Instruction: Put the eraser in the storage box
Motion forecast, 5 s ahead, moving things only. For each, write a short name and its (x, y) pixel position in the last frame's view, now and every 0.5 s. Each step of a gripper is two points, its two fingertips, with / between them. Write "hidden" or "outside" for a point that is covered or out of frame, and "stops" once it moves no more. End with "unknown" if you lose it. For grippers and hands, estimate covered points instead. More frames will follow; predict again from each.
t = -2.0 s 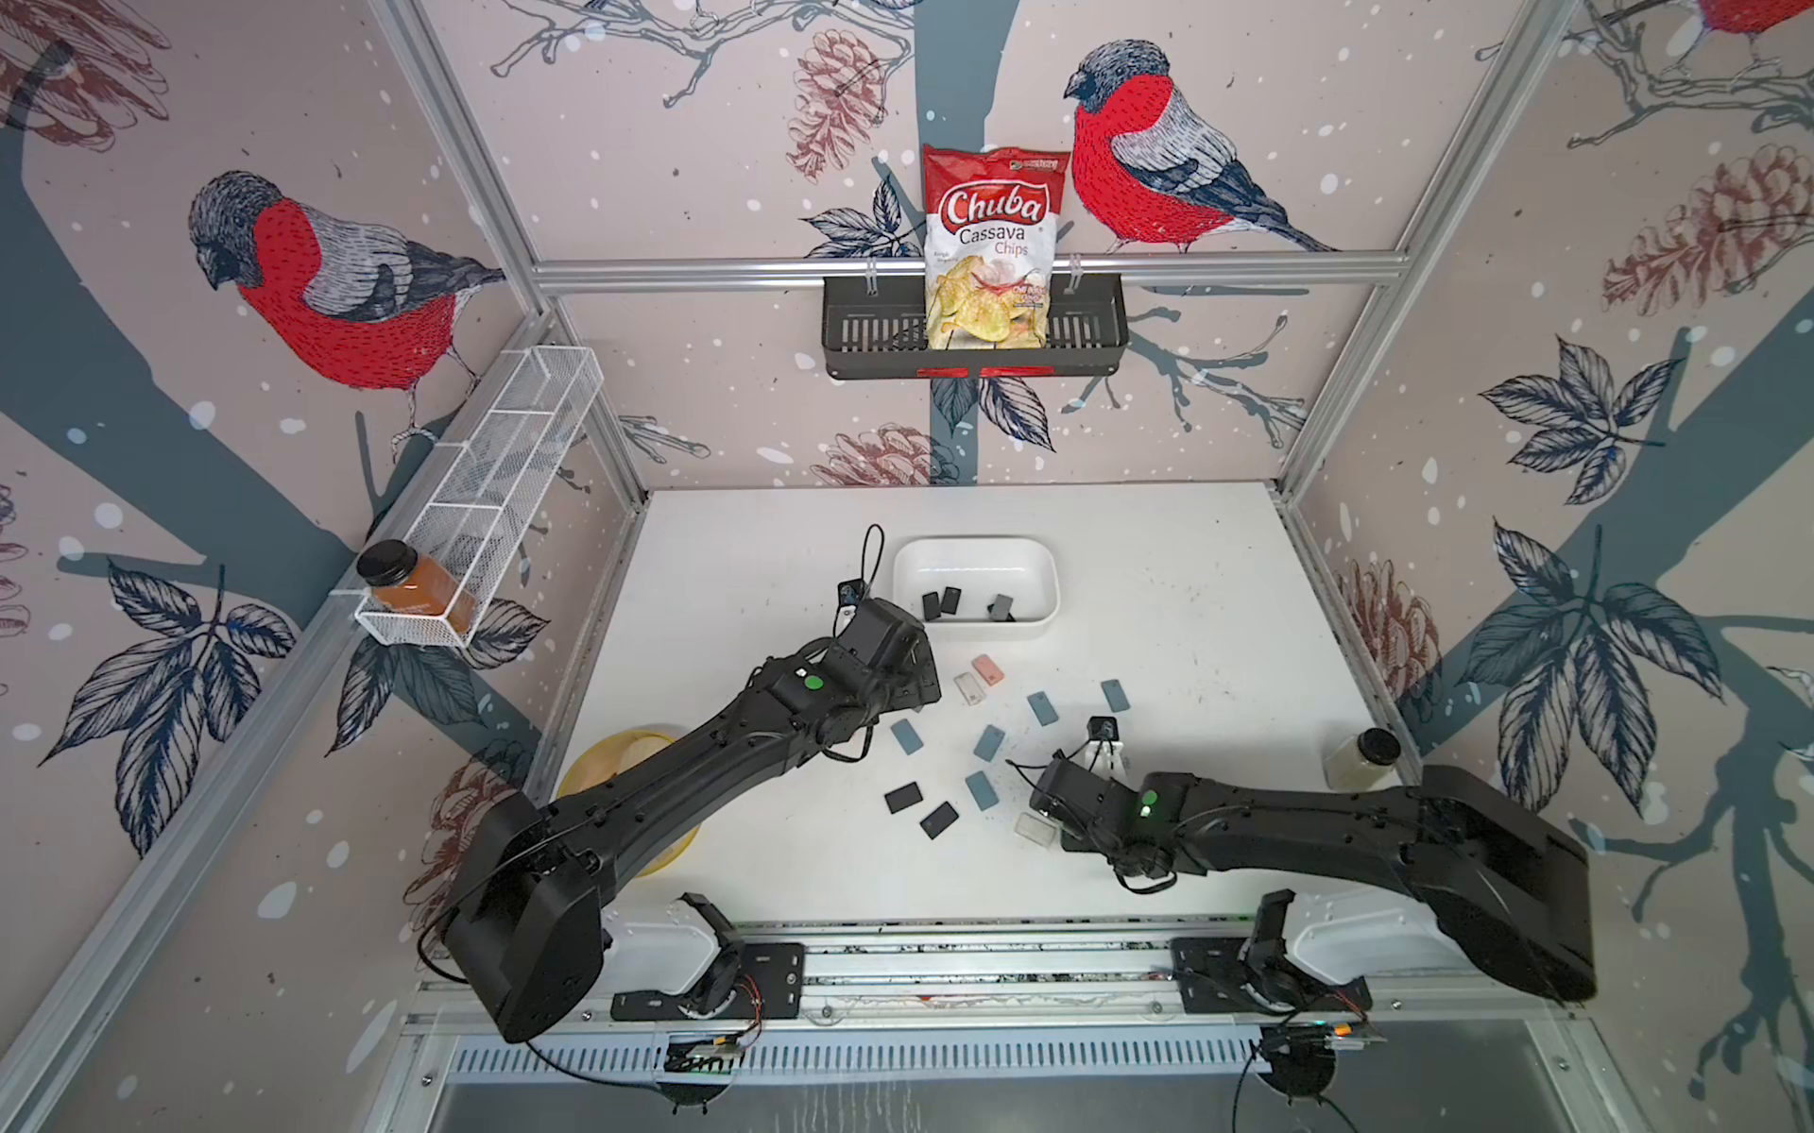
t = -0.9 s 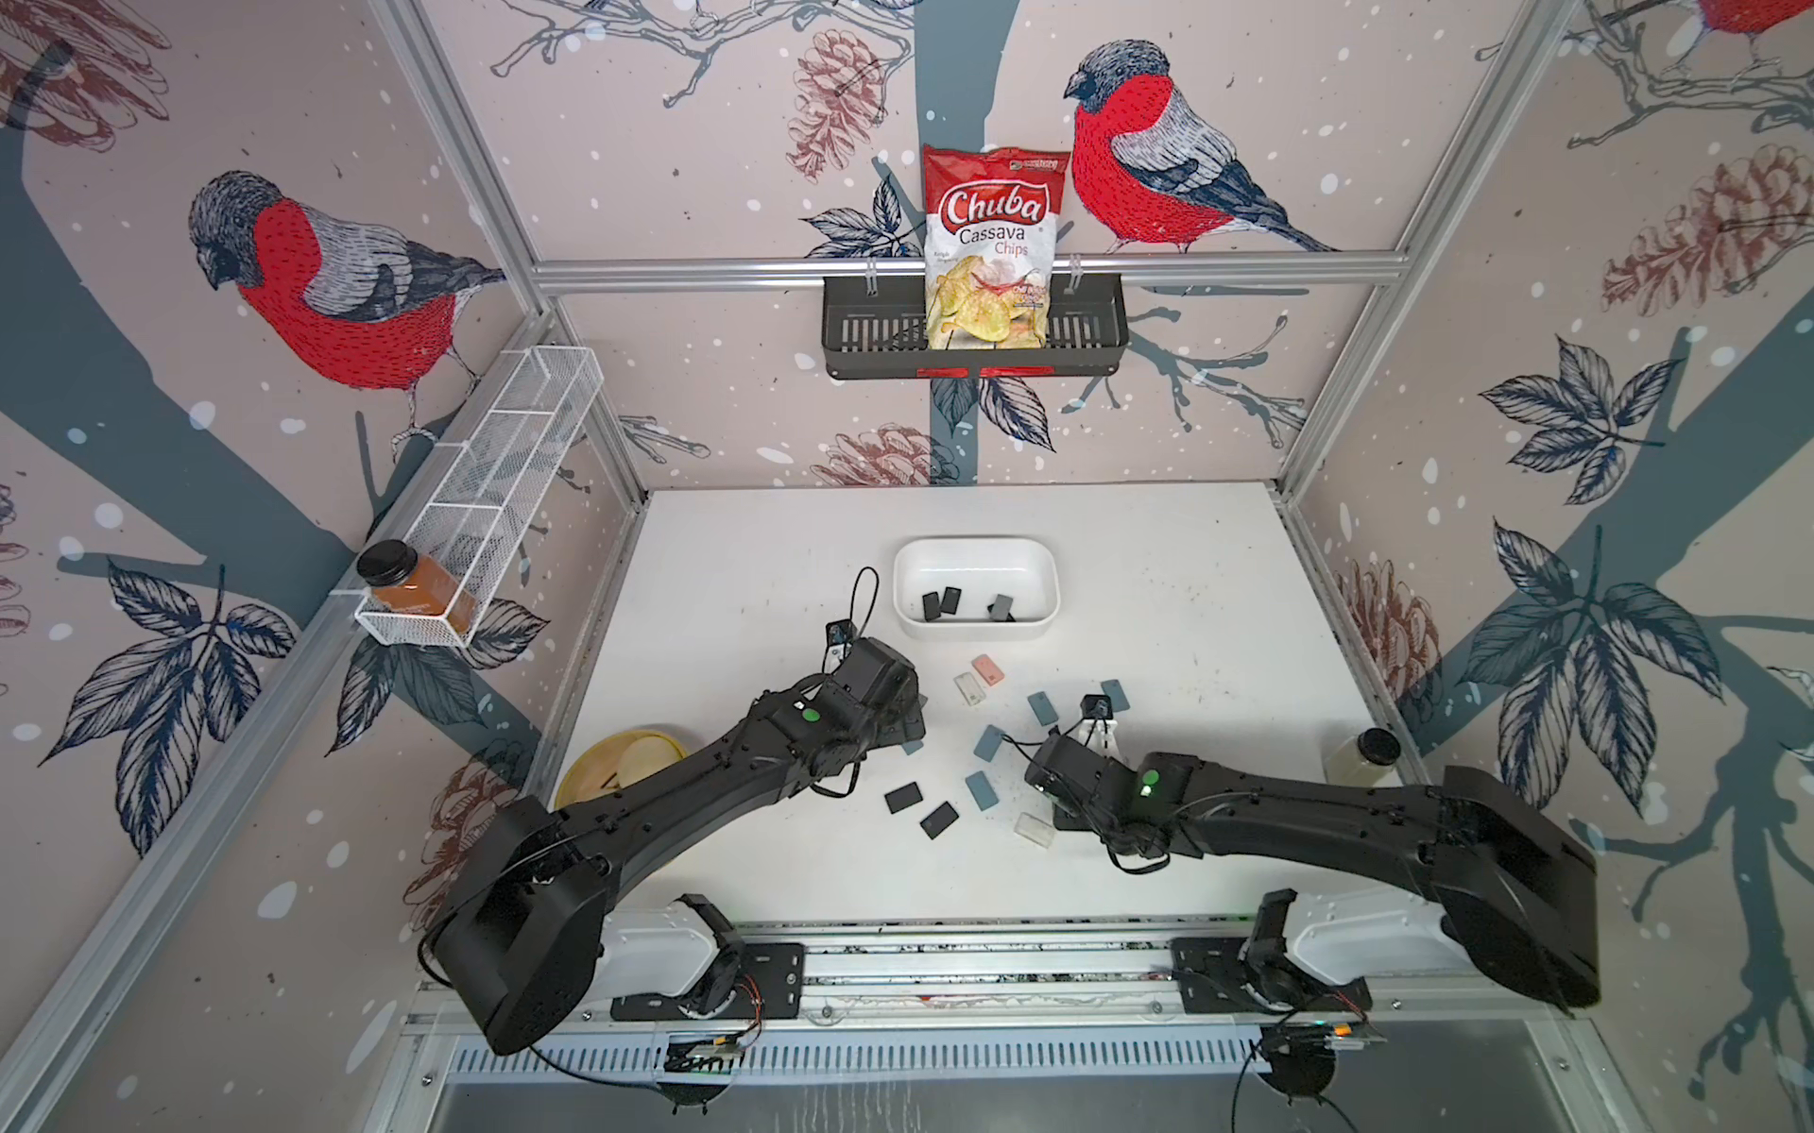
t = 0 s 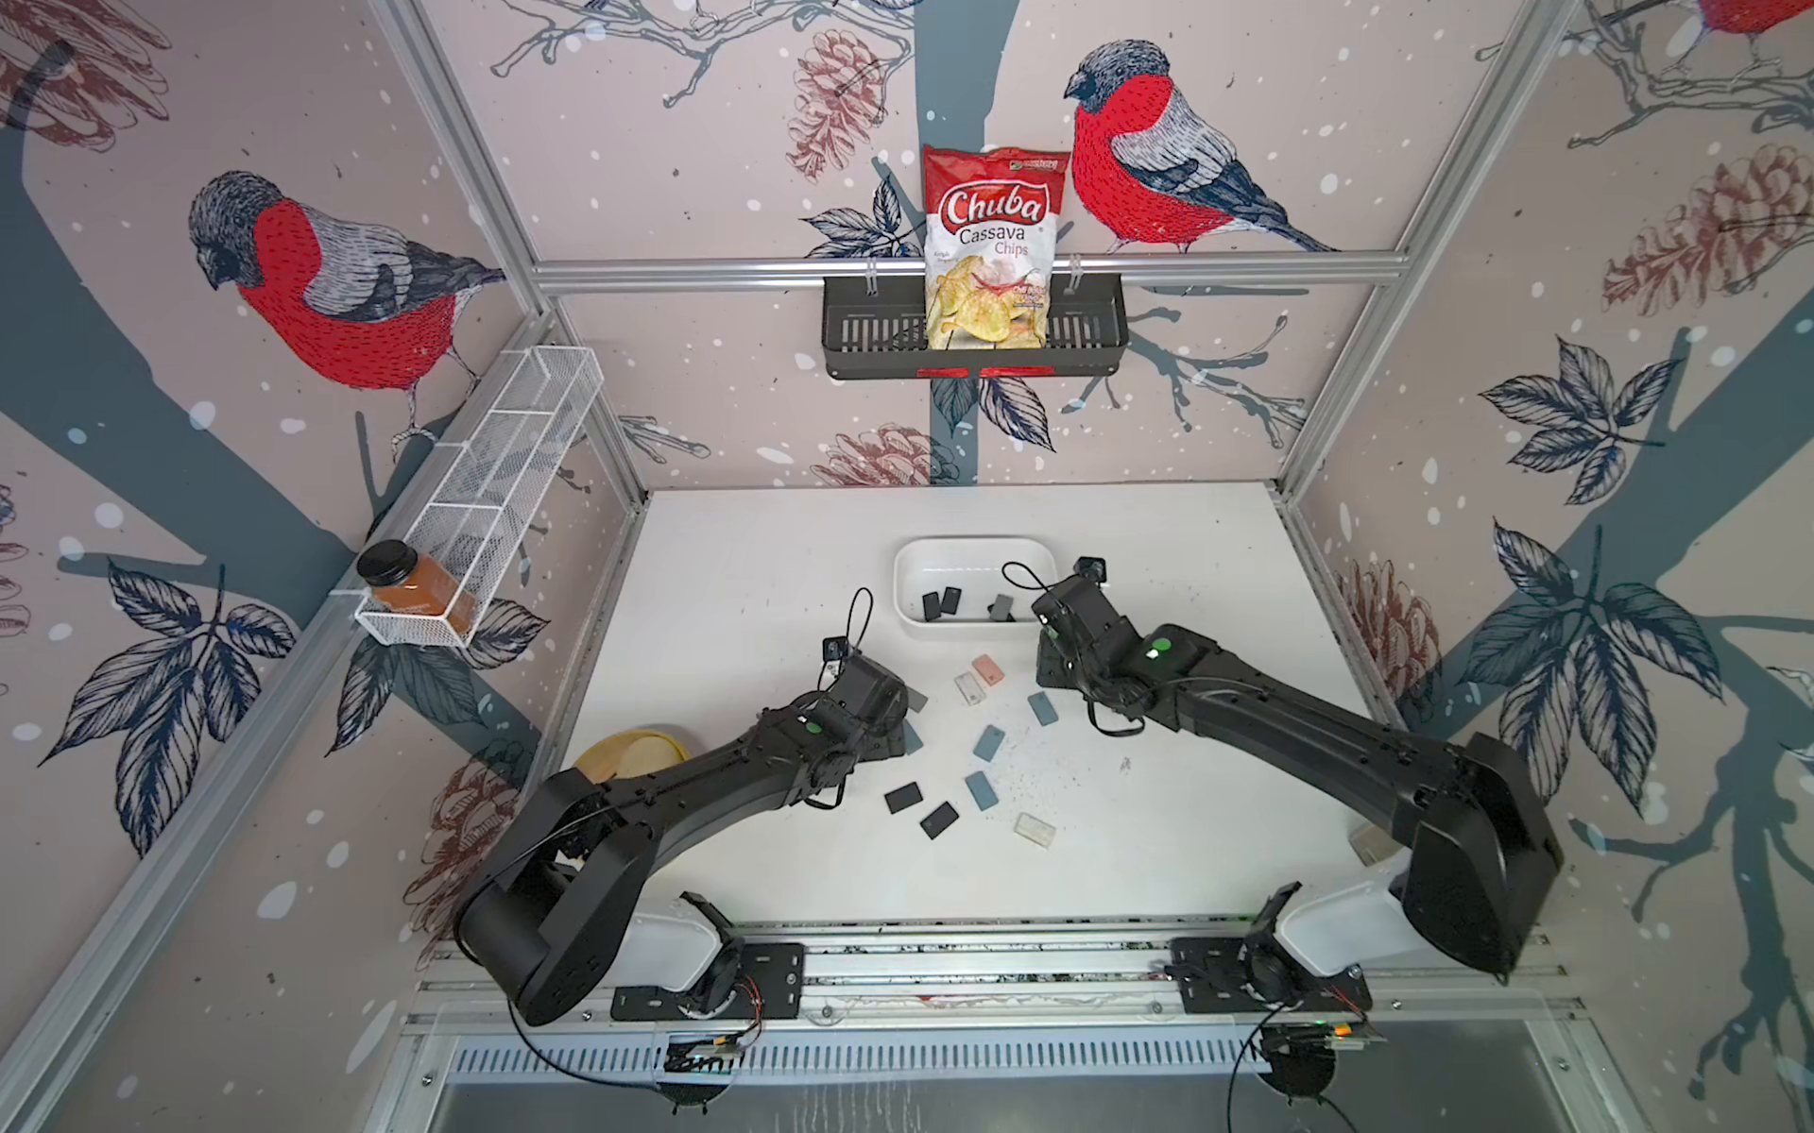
robot's left gripper: (825, 727)/(889, 721) (820, 717)/(881, 715) (824, 717)/(882, 717) (827, 721)/(879, 721) (835, 720)/(874, 720) (842, 717)/(870, 717) (849, 717)/(864, 717) (852, 718)/(865, 718) (849, 719)/(862, 718) (849, 704)/(862, 703) (866, 655)/(878, 654)
robot's right gripper: (1053, 649)/(1069, 650) (1025, 593)/(1040, 594) (1014, 581)/(1028, 583) (1009, 589)/(1023, 590) (1010, 592)/(1024, 593) (1011, 593)/(1025, 595) (1003, 593)/(1031, 596) (997, 587)/(1050, 593) (1011, 596)/(1076, 604) (1045, 627)/(1113, 637) (1084, 660)/(1155, 673)

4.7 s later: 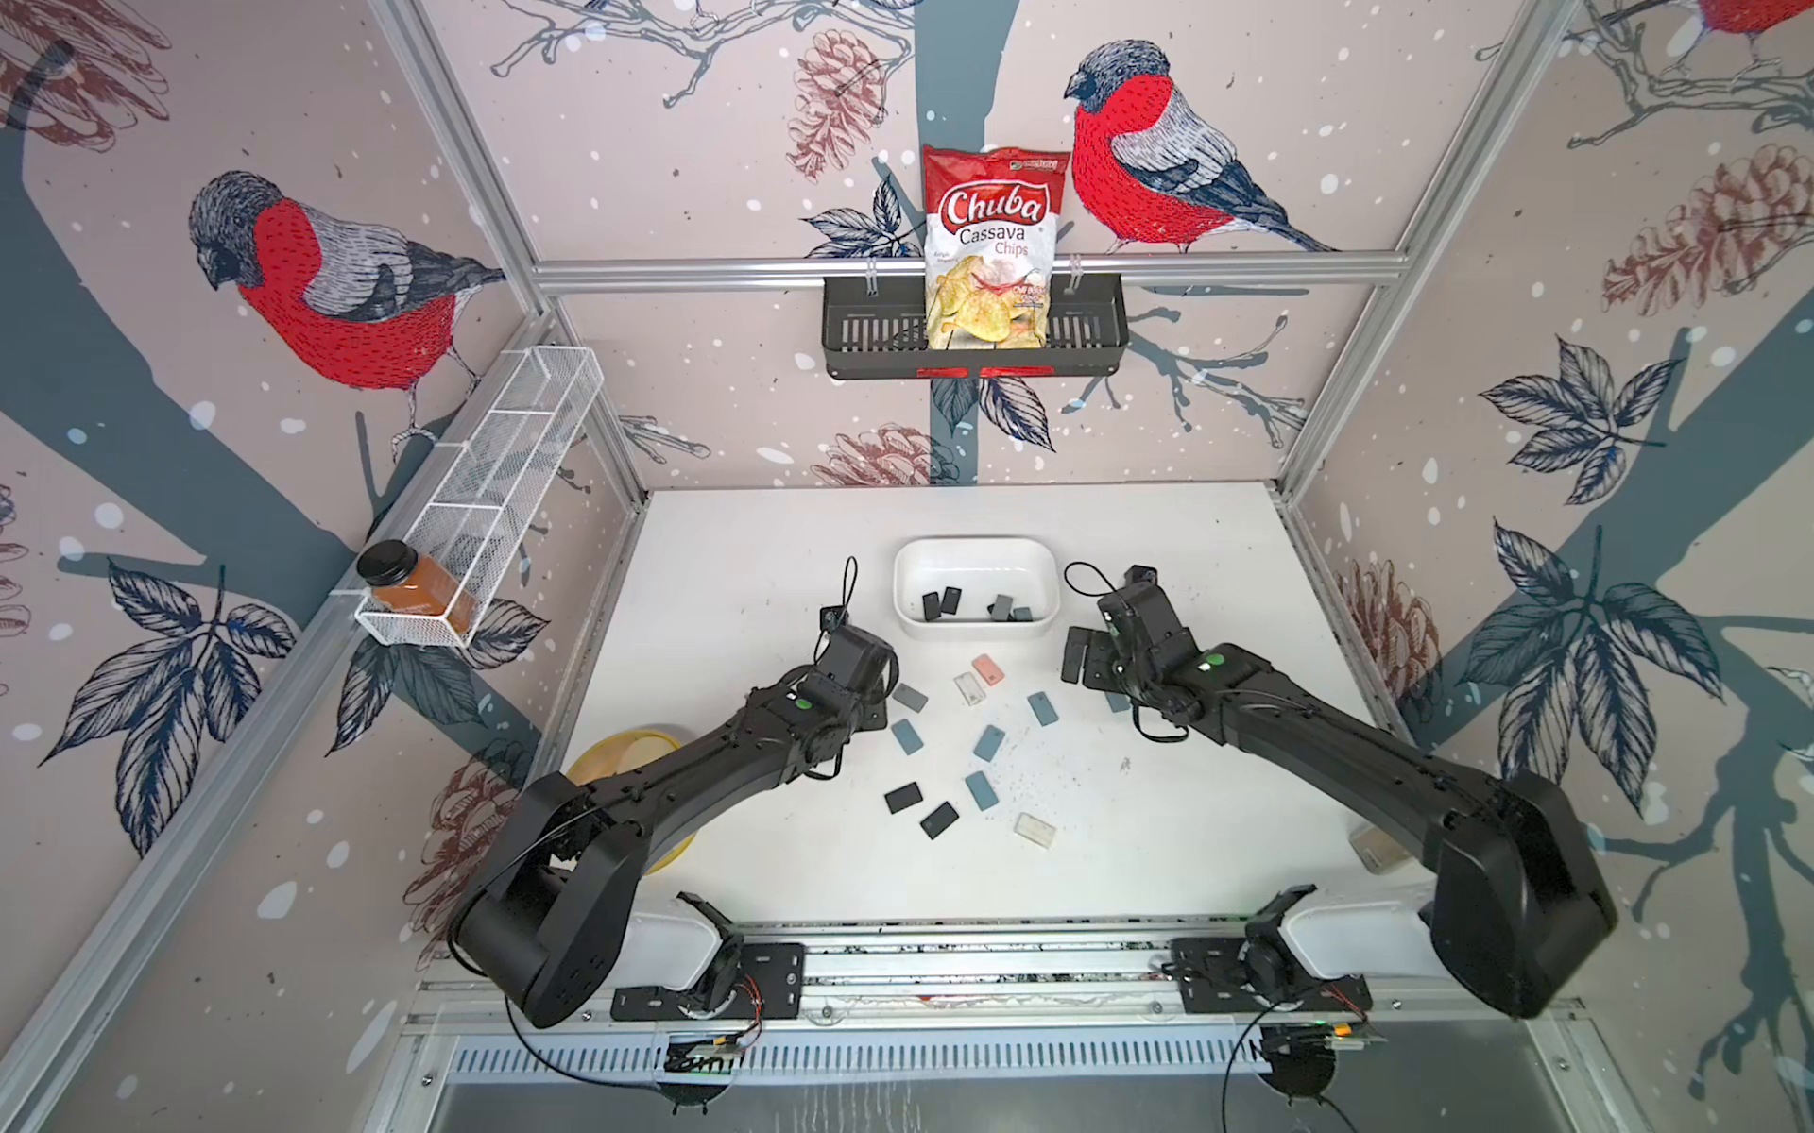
robot's left gripper: (850, 691)/(863, 690) (883, 626)/(896, 625) (926, 589)/(937, 589) (930, 599)/(941, 599) (931, 602)/(942, 602) (931, 599)/(945, 600) (924, 598)/(953, 599) (920, 583)/(980, 585) (916, 557)/(984, 560) (883, 584)/(952, 586) (858, 595)/(926, 598)
robot's right gripper: (1066, 648)/(1136, 659) (1089, 665)/(1160, 679) (1104, 667)/(1175, 683) (1106, 670)/(1177, 687) (1106, 672)/(1178, 688) (1106, 672)/(1178, 688) (1107, 672)/(1180, 689) (1110, 675)/(1182, 692) (1101, 682)/(1171, 698) (1091, 689)/(1159, 704) (1092, 692)/(1156, 705)

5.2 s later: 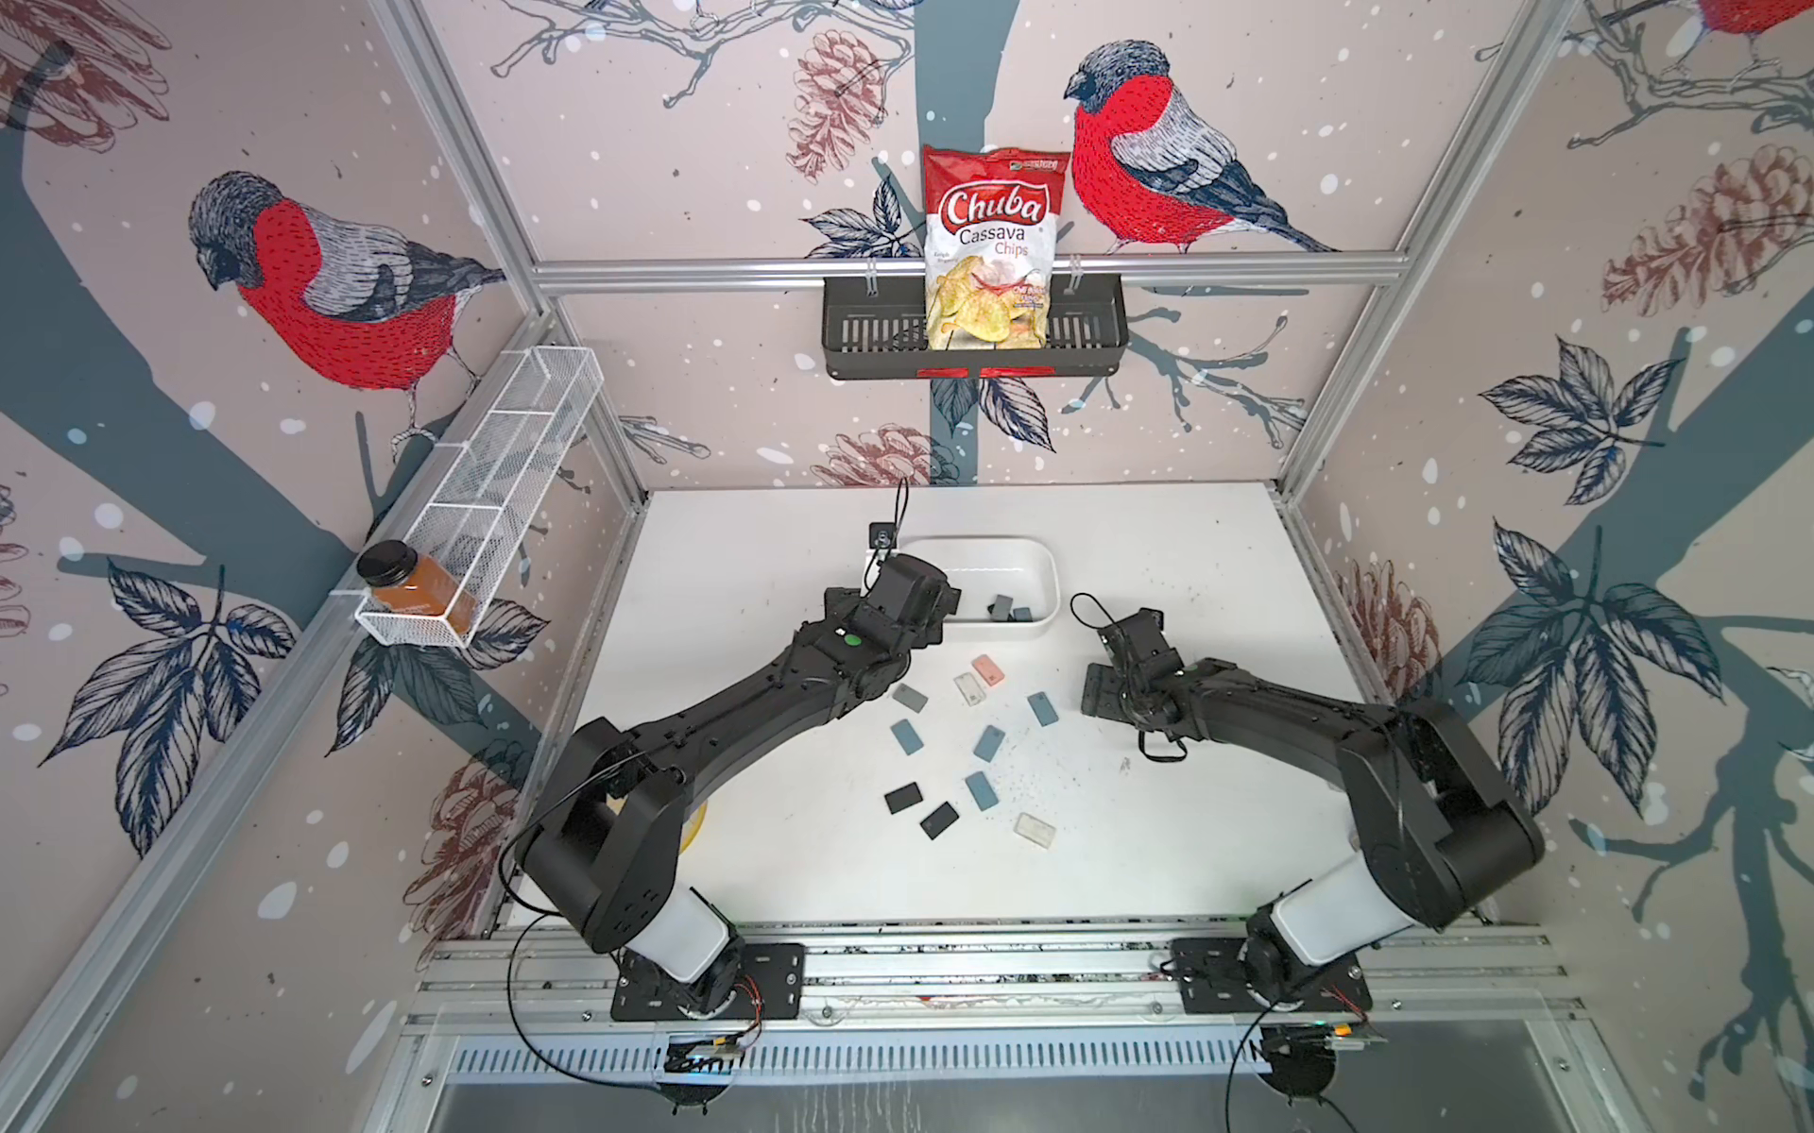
robot's left gripper: (852, 595)/(920, 596) (841, 591)/(908, 585) (842, 591)/(909, 583) (840, 591)/(908, 584) (839, 590)/(907, 583) (839, 588)/(907, 581) (817, 596)/(883, 582) (809, 611)/(871, 595) (811, 637)/(872, 622) (814, 655)/(873, 651) (812, 652)/(868, 656)
robot's right gripper: (1092, 692)/(1154, 704) (1097, 694)/(1142, 702) (1100, 697)/(1136, 704) (1103, 697)/(1127, 702) (1105, 697)/(1122, 700) (1104, 697)/(1120, 700) (1079, 655)/(1094, 658) (1024, 611)/(1039, 612) (1011, 585)/(1025, 586) (1002, 584)/(1016, 586) (995, 586)/(1016, 587)

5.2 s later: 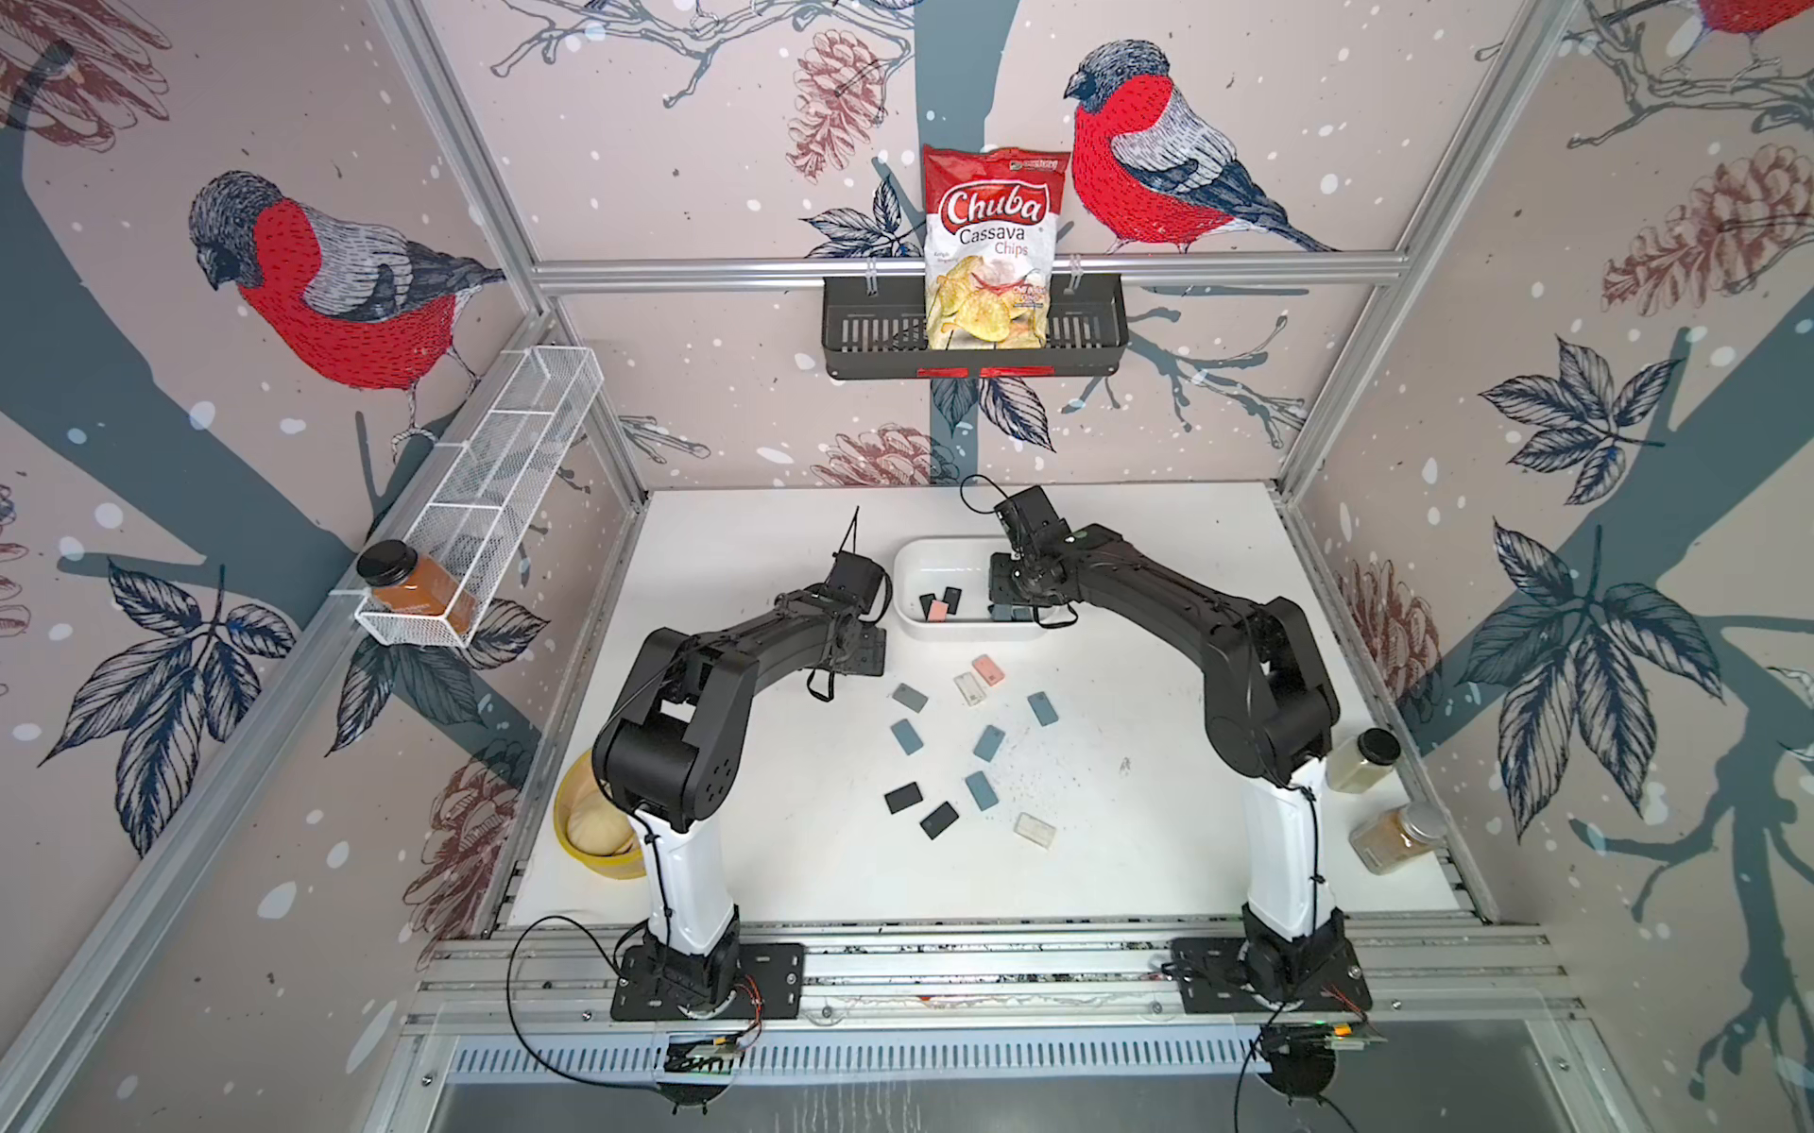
robot's left gripper: (812, 651)/(867, 656) (816, 651)/(866, 656) (825, 652)/(868, 657) (834, 654)/(866, 657) (841, 655)/(865, 658) (848, 654)/(863, 656) (845, 654)/(856, 656) (834, 657)/(844, 658) (831, 653)/(842, 654) (836, 637)/(847, 638) (885, 592)/(896, 593)
robot's right gripper: (994, 586)/(1018, 588) (987, 575)/(1044, 581) (994, 565)/(1059, 574) (996, 562)/(1061, 572) (998, 561)/(1063, 571) (998, 562)/(1063, 572) (1000, 569)/(1066, 578) (1013, 583)/(1079, 594) (1032, 609)/(1098, 620) (1044, 638)/(1111, 648) (1051, 661)/(1119, 671)

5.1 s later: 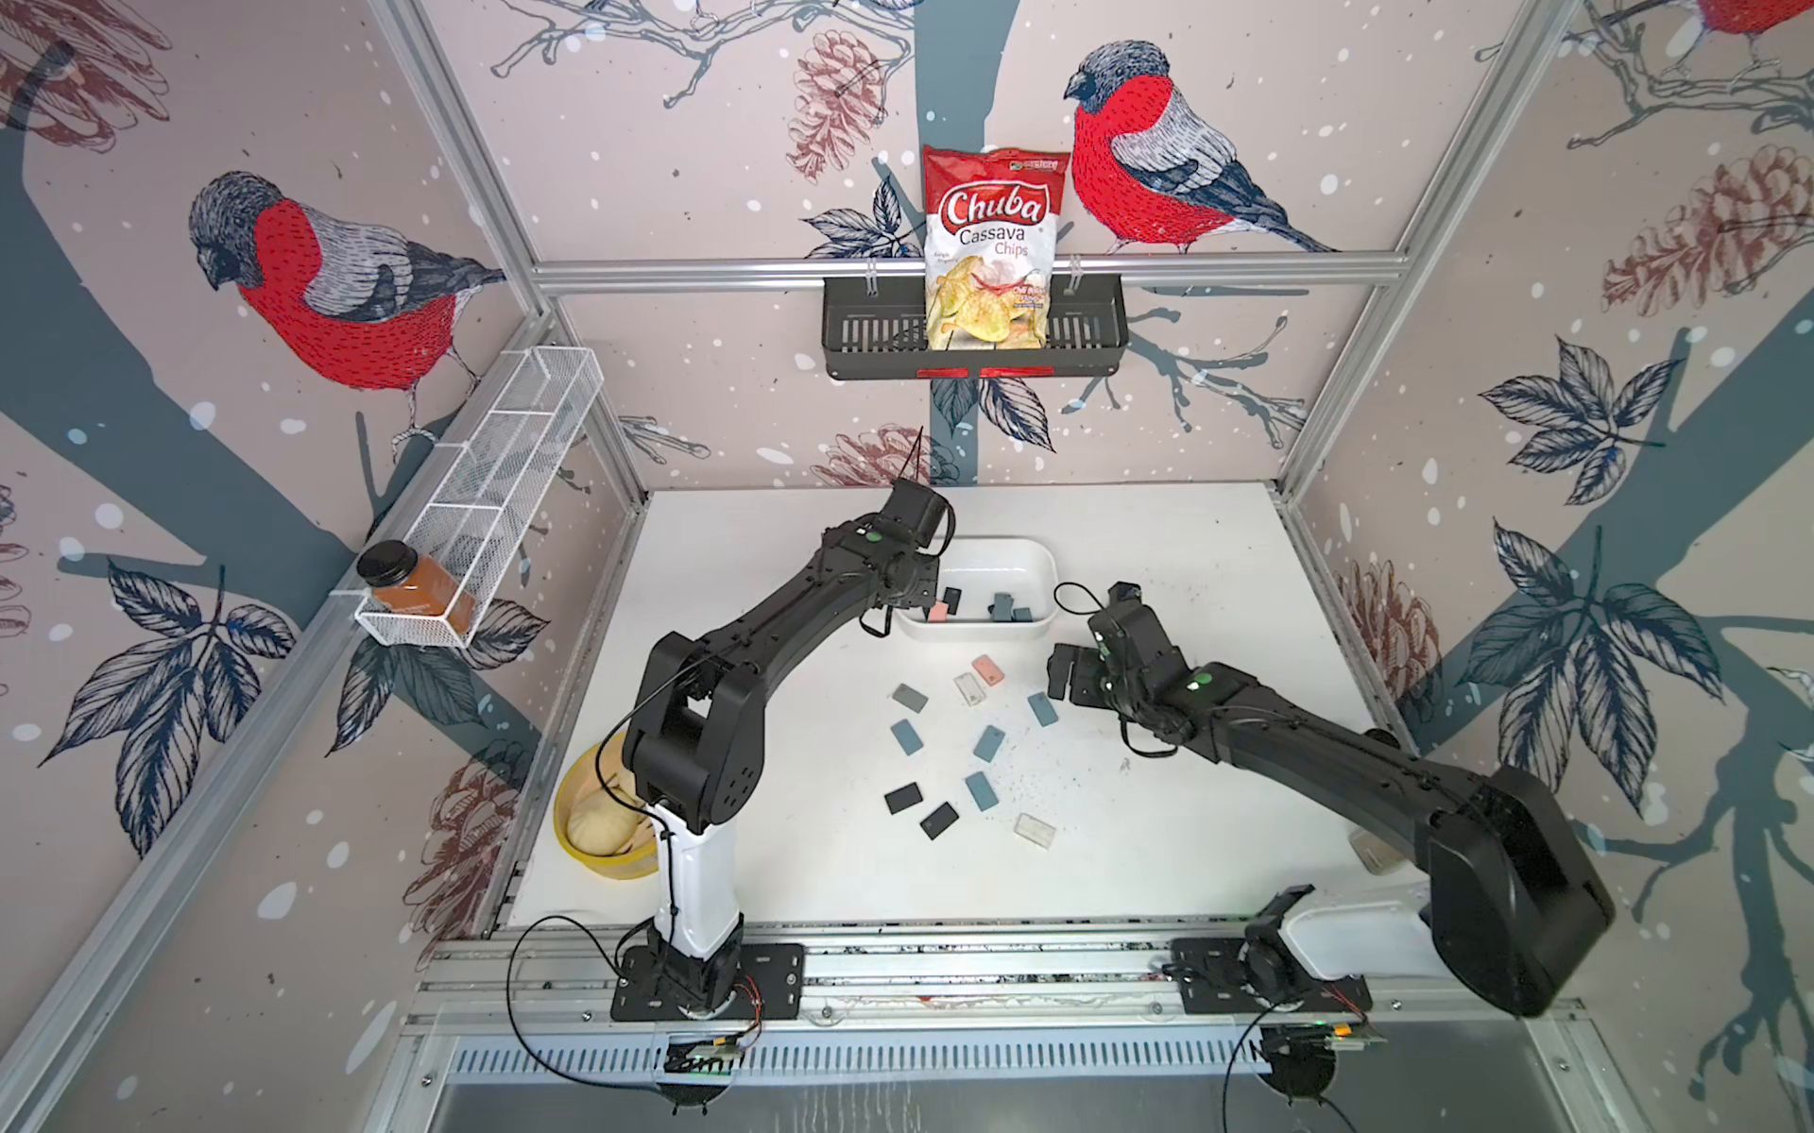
robot's left gripper: (899, 582)/(910, 583) (939, 579)/(949, 580) (949, 586)/(962, 588) (943, 586)/(970, 590) (919, 576)/(981, 584) (861, 597)/(927, 596) (824, 605)/(890, 592) (817, 594)/(883, 578) stops
robot's right gripper: (1049, 664)/(1117, 673) (1058, 670)/(1127, 677) (1059, 678)/(1129, 684) (1058, 678)/(1127, 684) (1046, 699)/(1116, 701) (1025, 793)/(1094, 779) (1011, 836)/(1073, 814) (1005, 847)/(1060, 820) (995, 851)/(1045, 822) (988, 864)/(1029, 837) (985, 851)/(1019, 831)

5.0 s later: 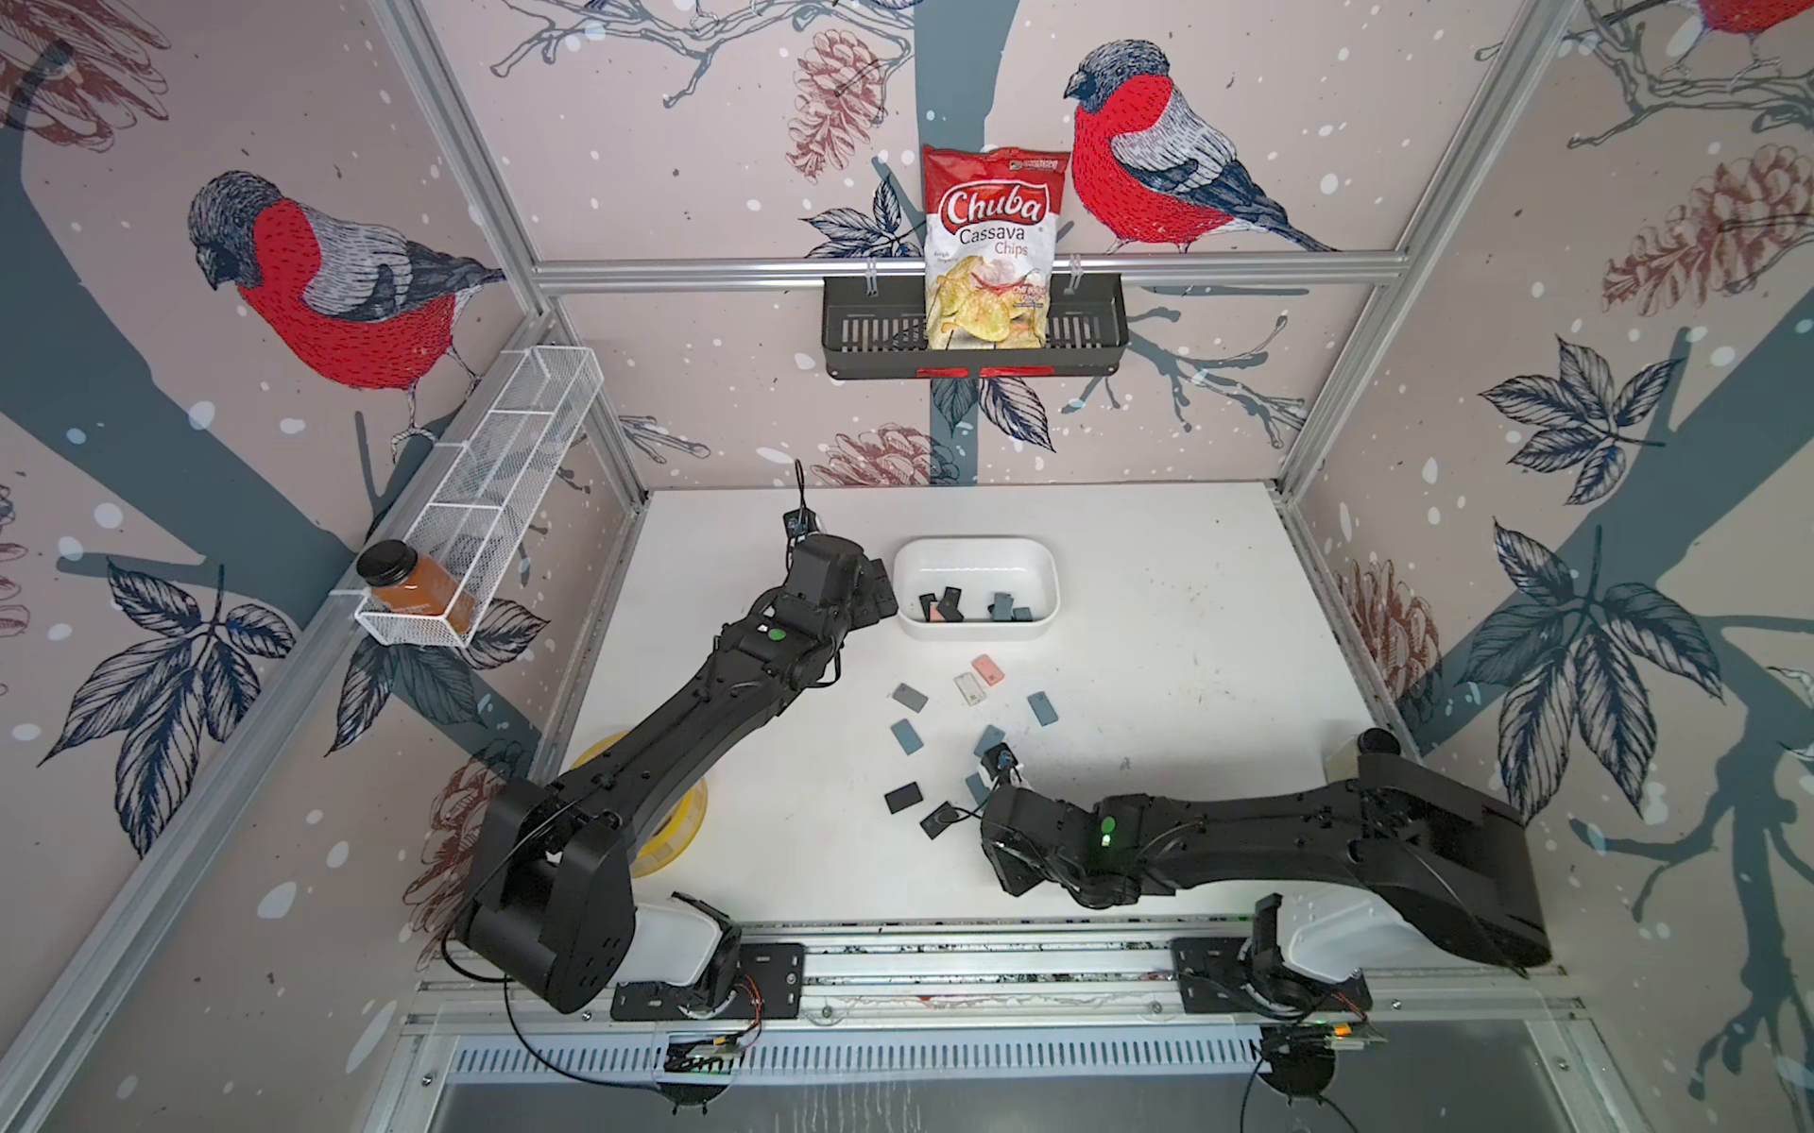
robot's left gripper: (814, 591)/(879, 574) (814, 591)/(879, 574) (815, 594)/(880, 576) (818, 596)/(882, 579) (820, 600)/(885, 584) (834, 630)/(896, 613) (849, 718)/(911, 703) (863, 759)/(926, 744) (866, 791)/(929, 765) (865, 808)/(926, 777) (866, 809)/(927, 780)
robot's right gripper: (985, 851)/(1019, 831) (993, 846)/(1018, 831) (999, 842)/(1016, 832) (1007, 839)/(1024, 830) (1006, 792)/(1023, 785) (998, 678)/(1015, 673) (1005, 611)/(1021, 611) (992, 591)/(1009, 591) (990, 592)/(1010, 592) (988, 592)/(1038, 590) (1016, 596)/(1084, 598)

